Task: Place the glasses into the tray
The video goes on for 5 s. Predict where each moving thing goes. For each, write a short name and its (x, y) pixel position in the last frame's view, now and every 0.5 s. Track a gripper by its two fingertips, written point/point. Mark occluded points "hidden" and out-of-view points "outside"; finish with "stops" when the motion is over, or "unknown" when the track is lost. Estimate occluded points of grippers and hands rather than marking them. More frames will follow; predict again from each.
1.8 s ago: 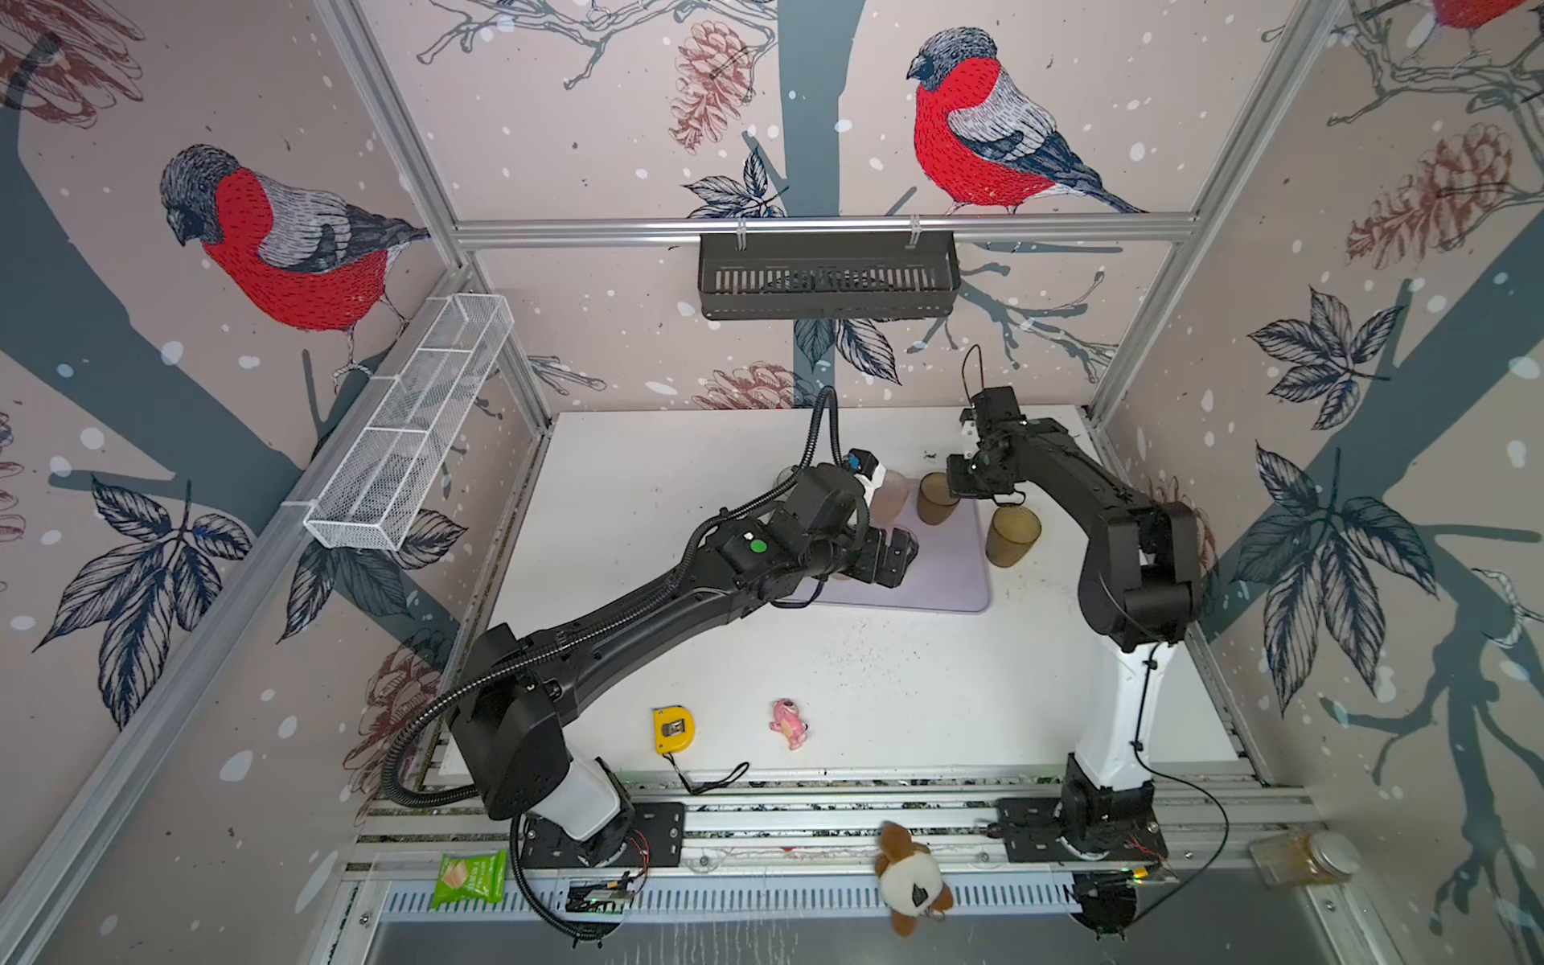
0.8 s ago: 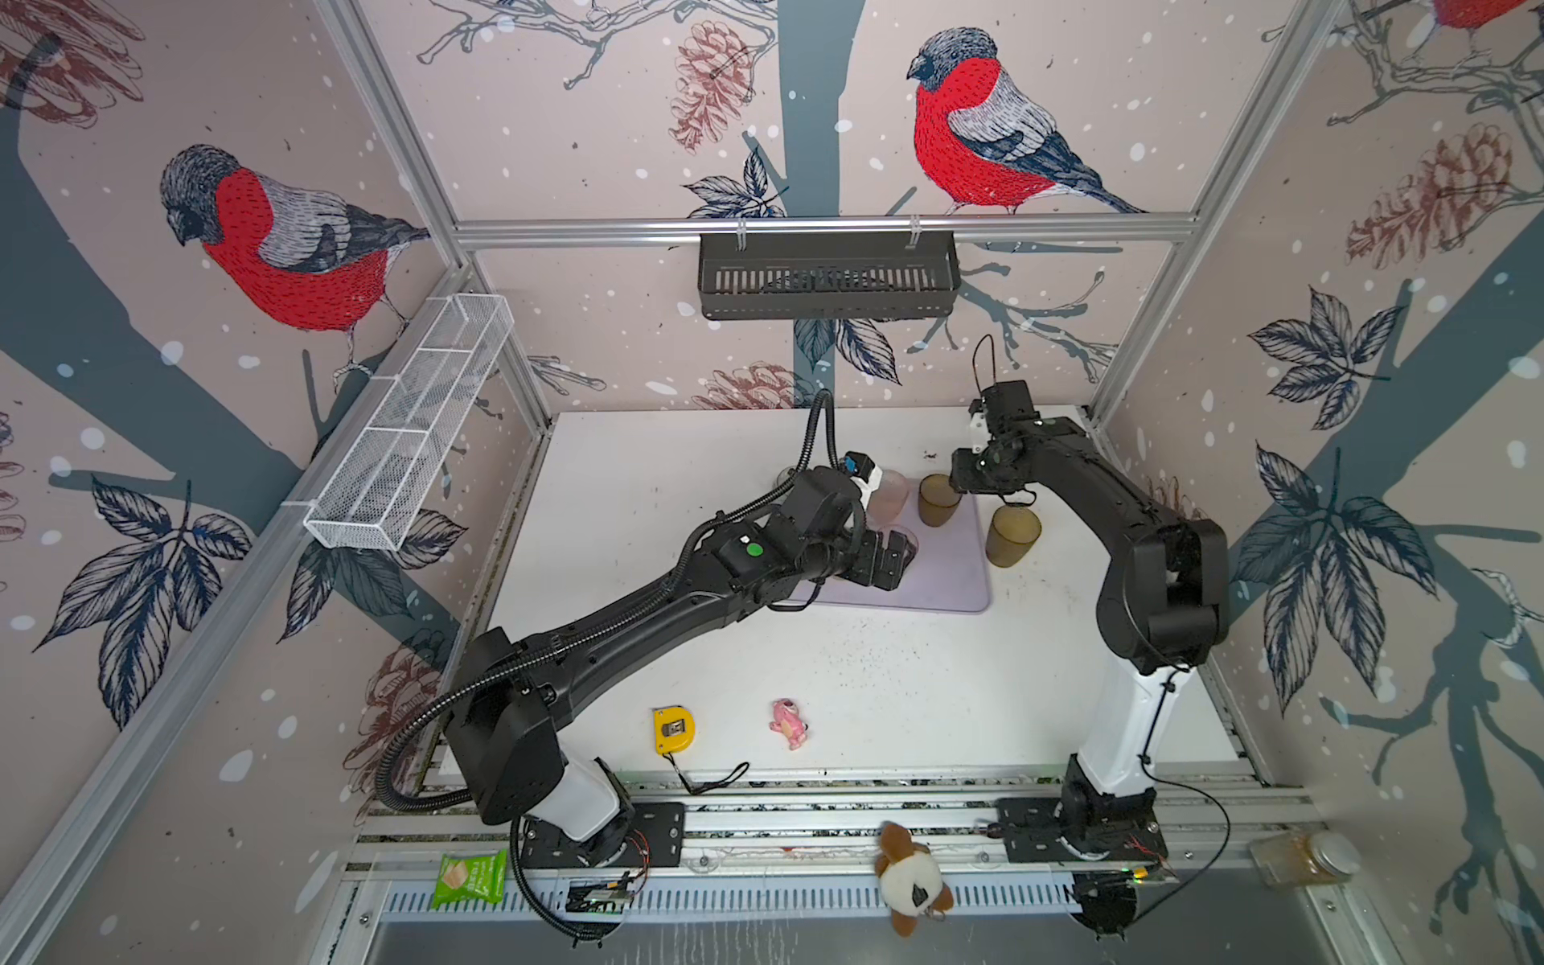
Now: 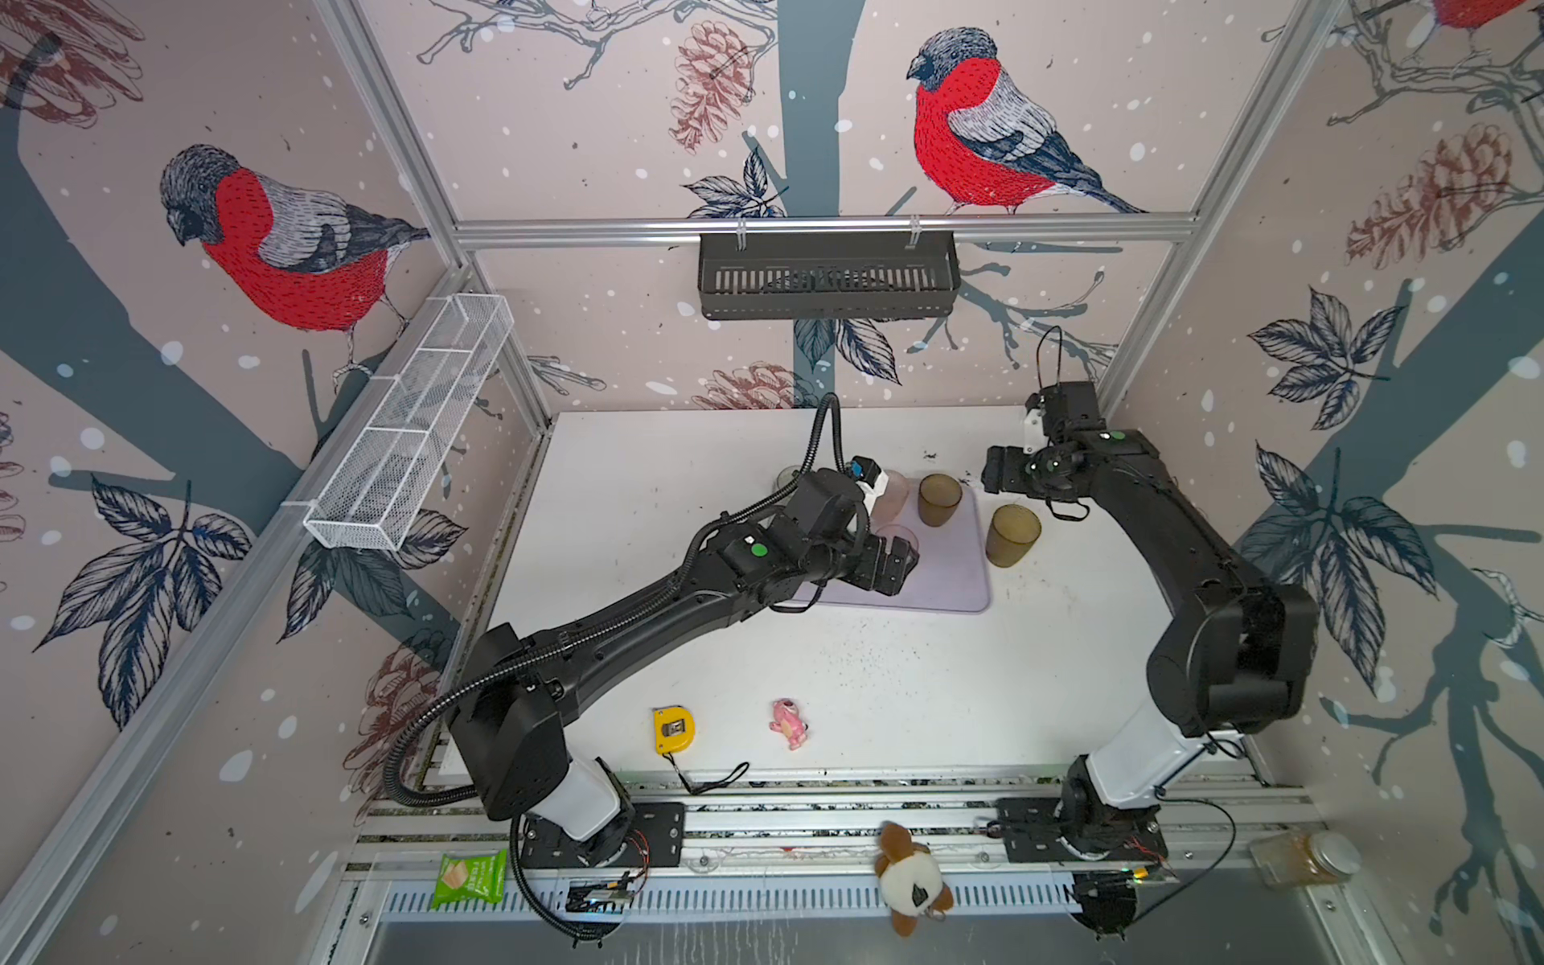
robot's right gripper: (984, 473)/(1033, 481) (1013, 500)/(1065, 512) (1033, 517)/(1084, 532) (1030, 520)/(1078, 535) (1028, 514)/(1066, 526) (1027, 520)/(1053, 529) (1028, 519)/(1047, 525) stops

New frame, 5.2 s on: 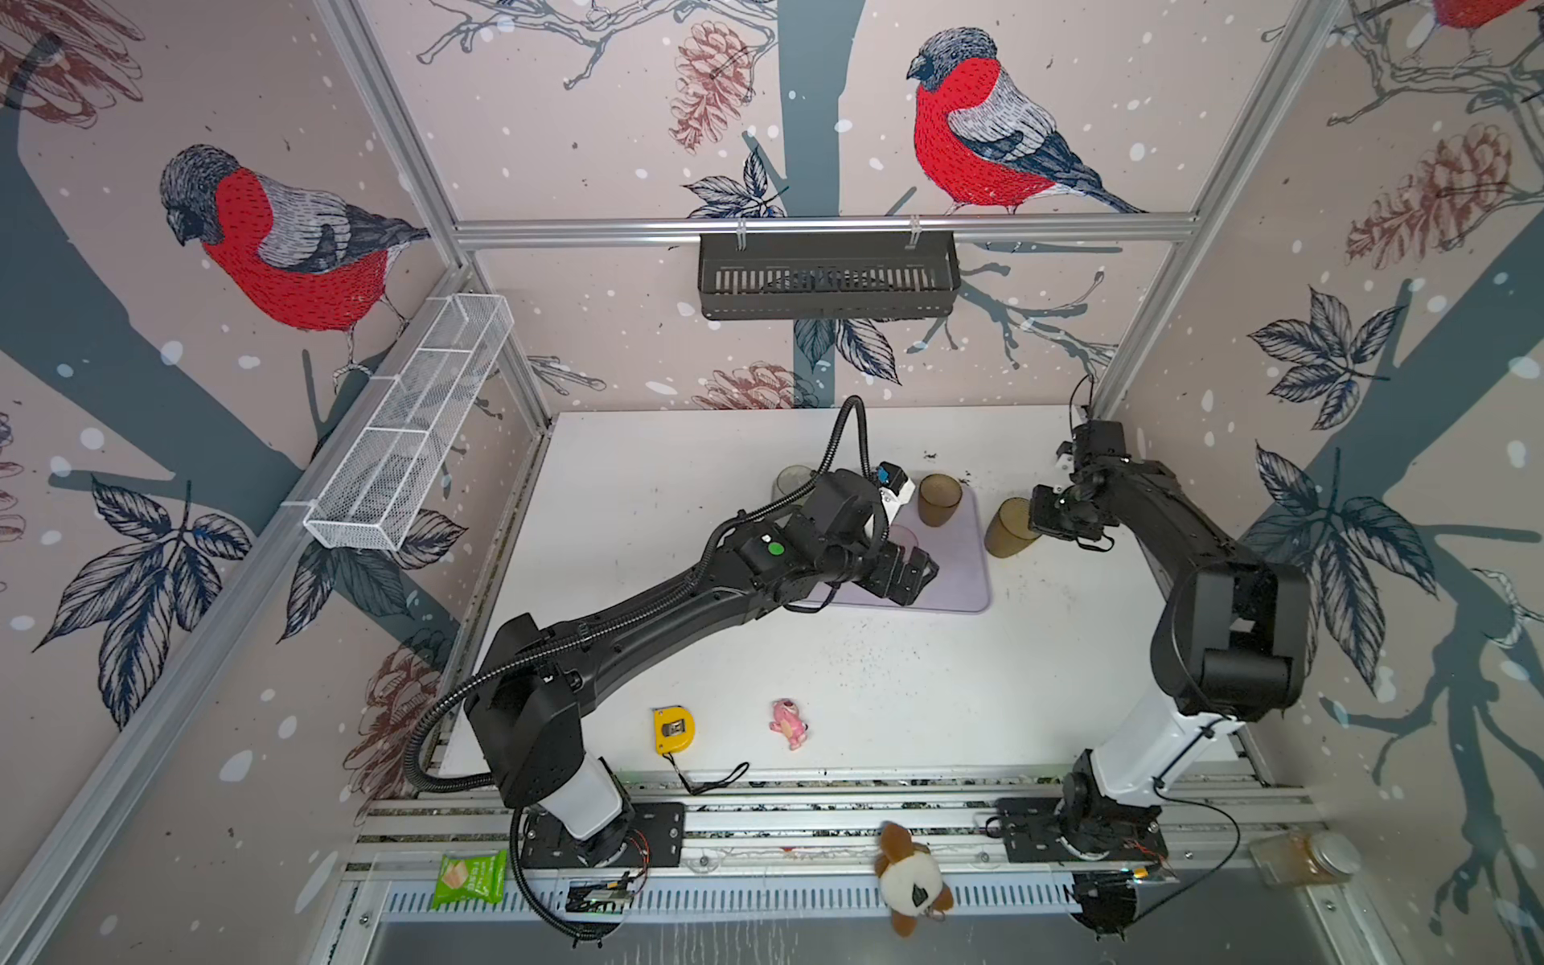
tall brown glass: (1013, 526) (995, 531) (977, 536) (956, 544) stops
robot's right gripper: (1037, 520)/(1039, 521) (1031, 515)/(1033, 516) (1001, 529)/(1003, 530) (978, 539)/(980, 539) stops

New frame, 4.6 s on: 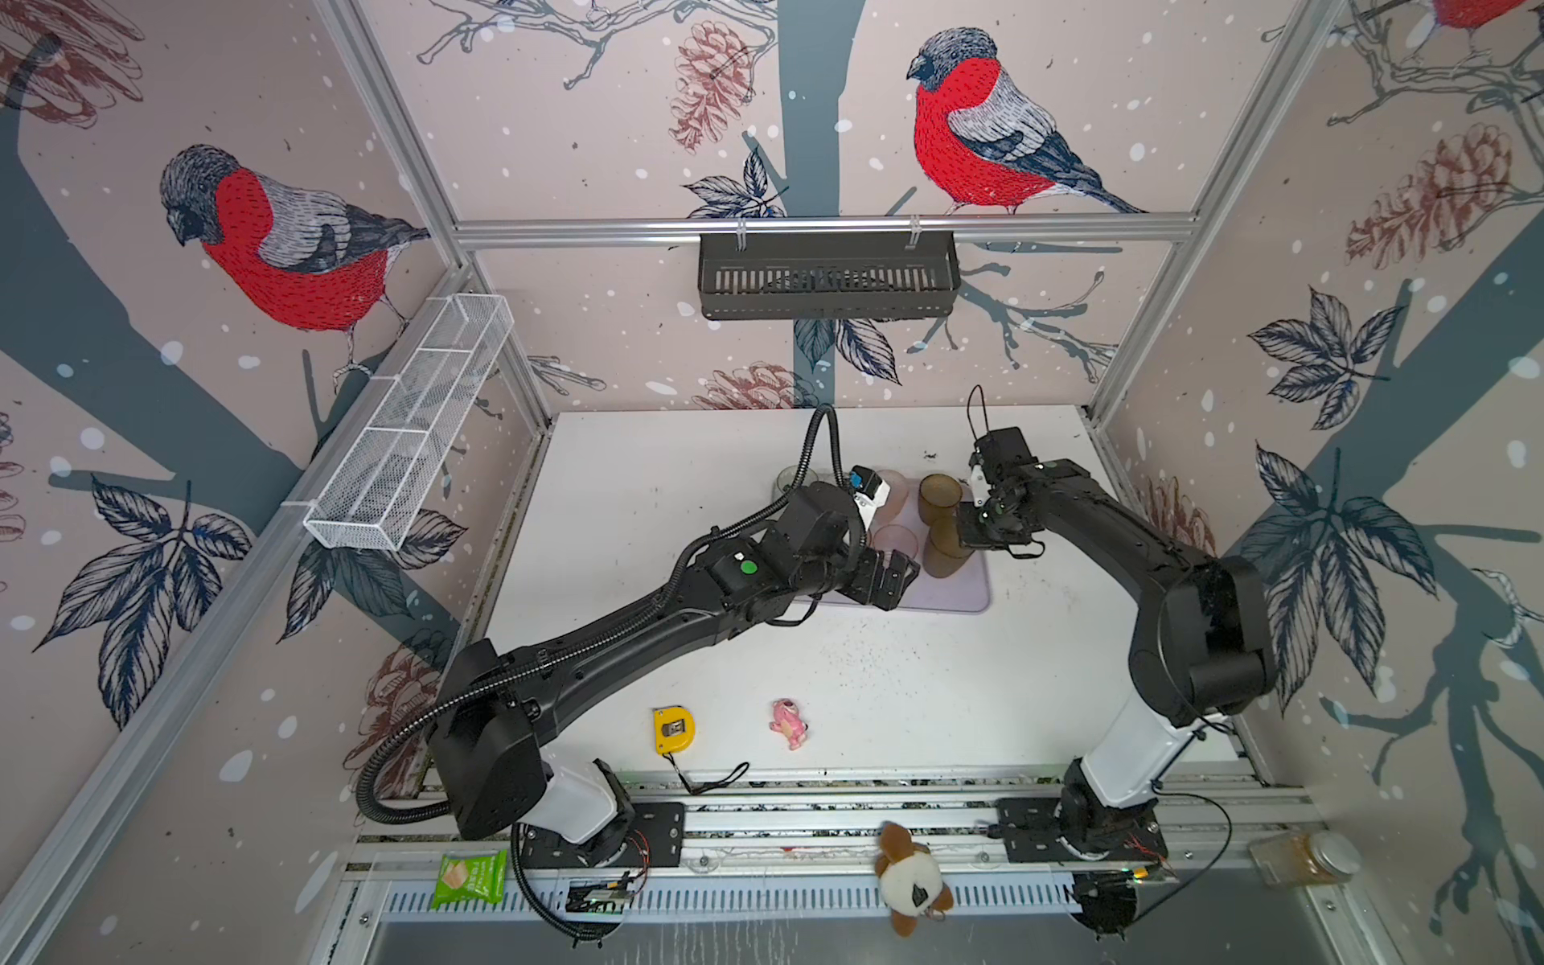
robot's left gripper: (862, 545)/(918, 570) (862, 546)/(918, 571) (862, 545)/(918, 570) (847, 503)/(903, 518) (768, 484)/(823, 484) (696, 487)/(747, 475) (672, 504)/(721, 488) (667, 514)/(716, 496) (683, 524)/(718, 512) (725, 522)/(748, 514) (748, 521)/(767, 516)
robot's right gripper: (968, 535)/(970, 535) (967, 536)/(970, 536) (960, 528)/(974, 528) (958, 500)/(979, 501) (960, 483)/(991, 485) (948, 467)/(989, 470) (949, 448)/(1003, 450) (949, 443)/(1008, 443) stops

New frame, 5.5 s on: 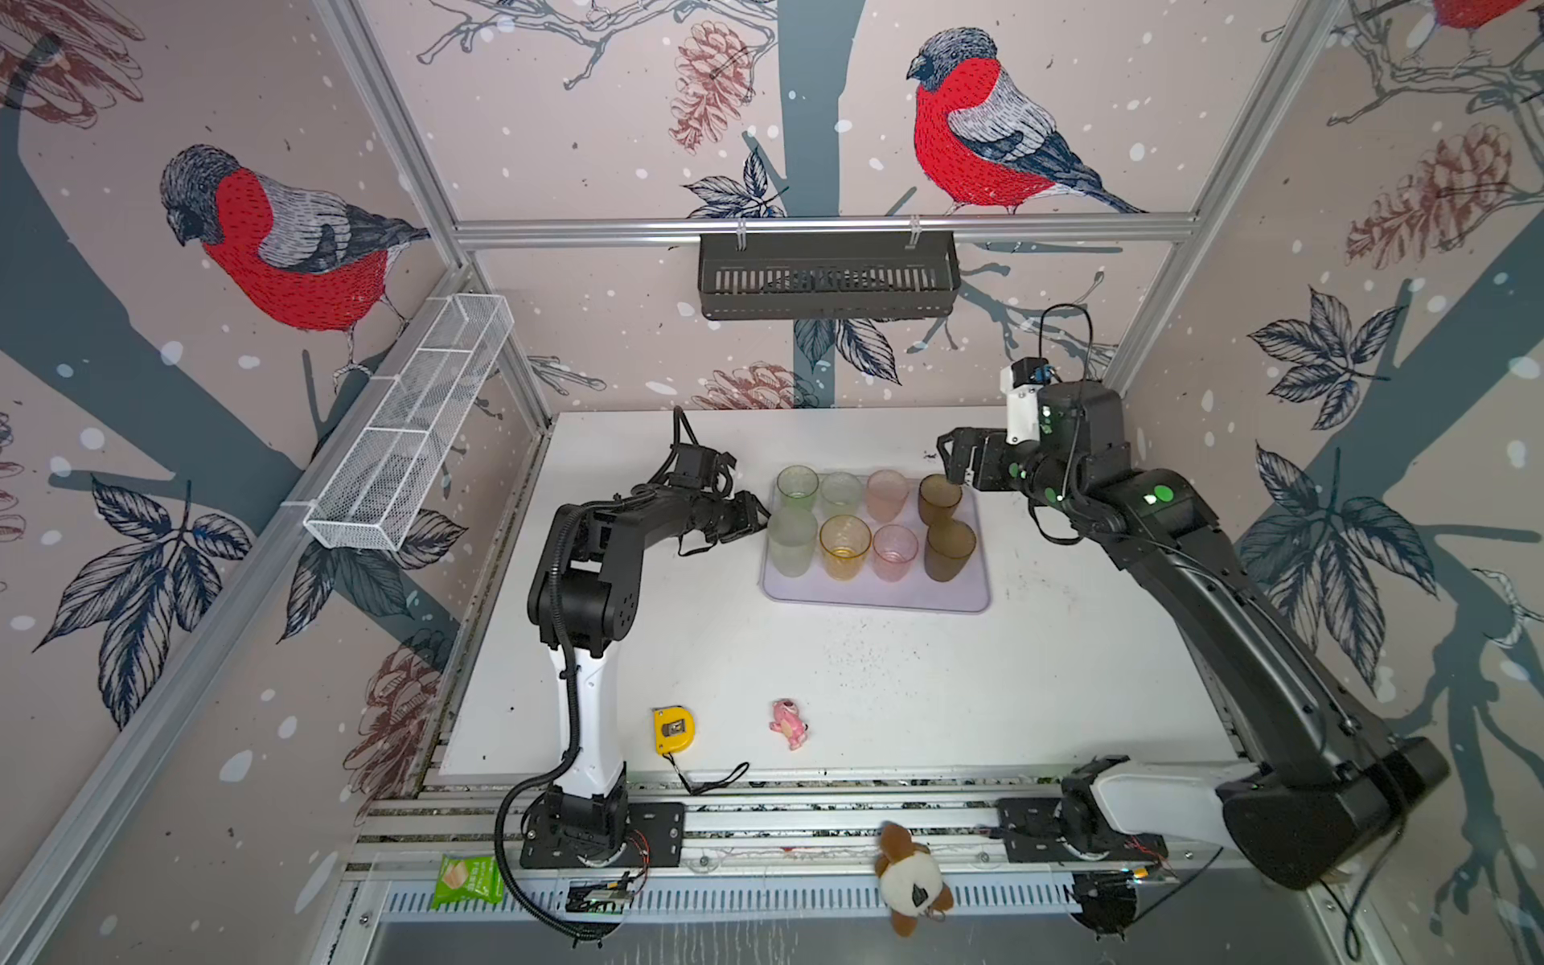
tall brown glass: (948, 548) (948, 548) (947, 549) (944, 551) (934, 557) (914, 557) stops
lilac tray: (876, 545) (876, 545) (875, 546) (871, 549) (859, 553) (842, 555) stops
small brown glass: (938, 497) (938, 497) (937, 498) (935, 500) (924, 504) (901, 504) stops
pale pink glass: (885, 495) (885, 495) (884, 496) (881, 498) (868, 502) (848, 504) stops
pink glass: (895, 550) (895, 550) (894, 551) (891, 554) (879, 560) (860, 562) stops
amber glass: (844, 545) (844, 545) (843, 546) (840, 549) (828, 556) (808, 561) stops
green glass: (796, 490) (796, 490) (795, 491) (792, 493) (779, 498) (757, 505) stops
small pale green glass: (839, 497) (839, 497) (838, 498) (835, 500) (823, 505) (803, 509) stops
tall pale green glass: (791, 540) (791, 540) (790, 541) (787, 544) (774, 552) (754, 561) stops
robot's left gripper: (758, 526)/(774, 521) (767, 524)/(778, 521) (770, 525)/(773, 524) (767, 526)/(769, 525) (753, 534)/(755, 534) (733, 544)/(735, 543) (722, 545)/(733, 541) (686, 564)/(709, 557) (651, 562)/(696, 551) (598, 563)/(657, 546) (567, 599)/(626, 578)
robot's right gripper: (939, 442)/(1000, 444) (941, 442)/(1003, 445) (943, 441)/(1004, 444) (944, 442)/(1006, 445) (943, 445)/(1004, 448) (934, 445)/(995, 448) (933, 444)/(994, 446) (954, 440)/(1018, 444) (1019, 464)/(1085, 481) (1060, 500)/(1125, 523) (1057, 550)/(1118, 575)

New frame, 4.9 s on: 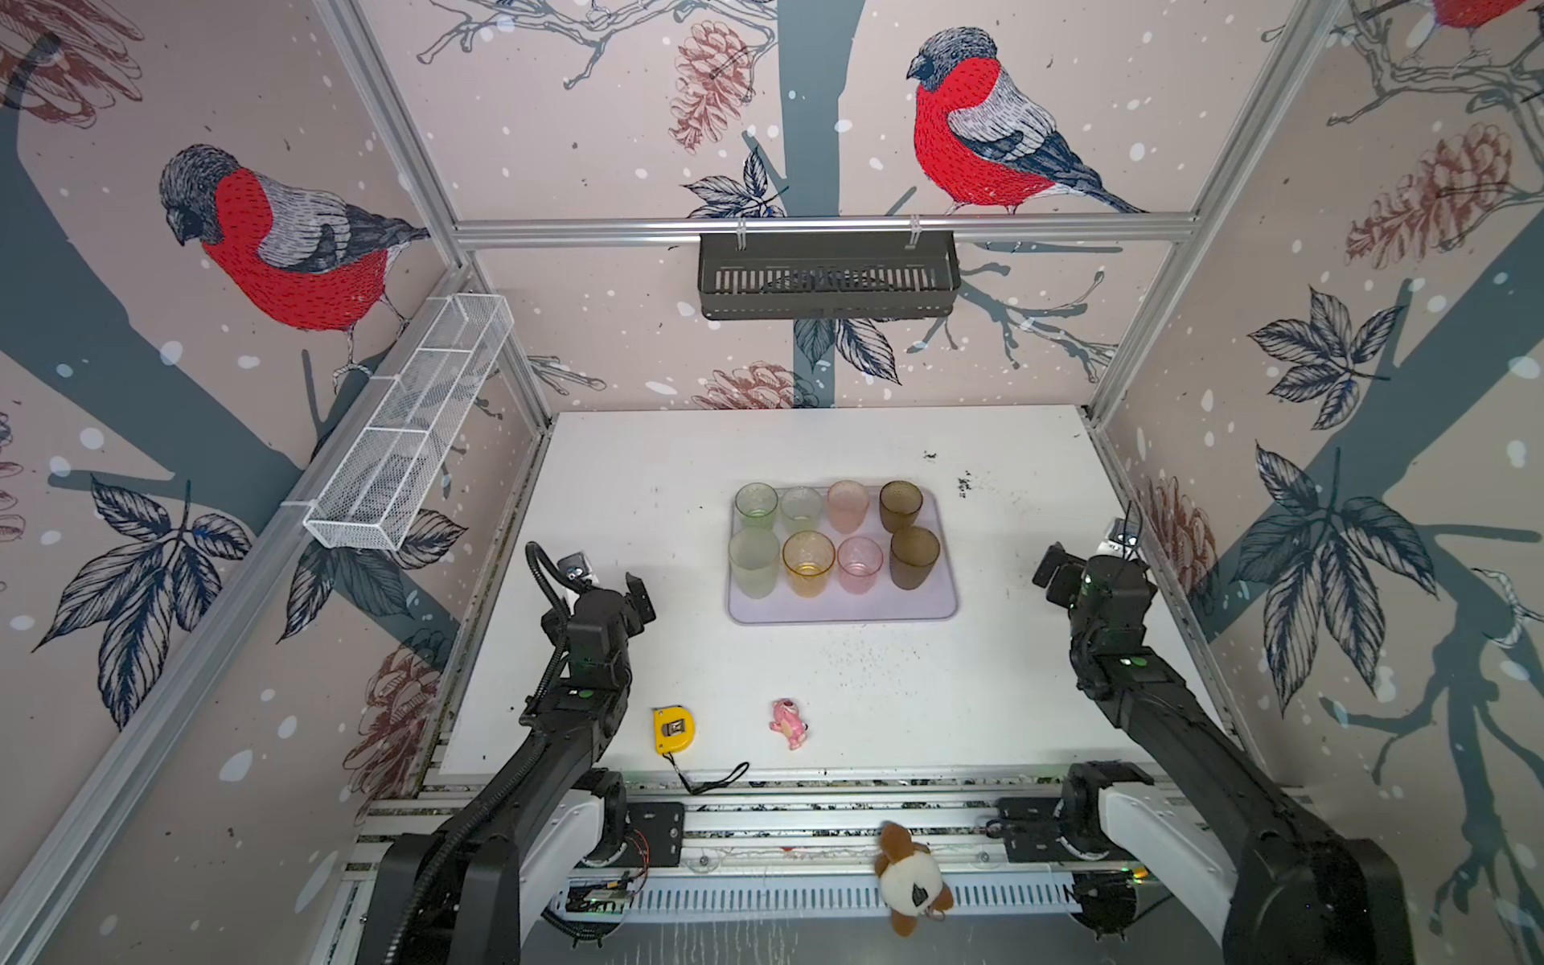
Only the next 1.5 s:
robot's left gripper: (566, 600)/(626, 577) (575, 569)/(635, 552) (581, 558)/(640, 544) (581, 553)/(640, 539)
robot's right gripper: (1060, 542)/(1122, 568) (1053, 555)/(1112, 579) (1038, 534)/(1097, 552) (1036, 532)/(1095, 548)

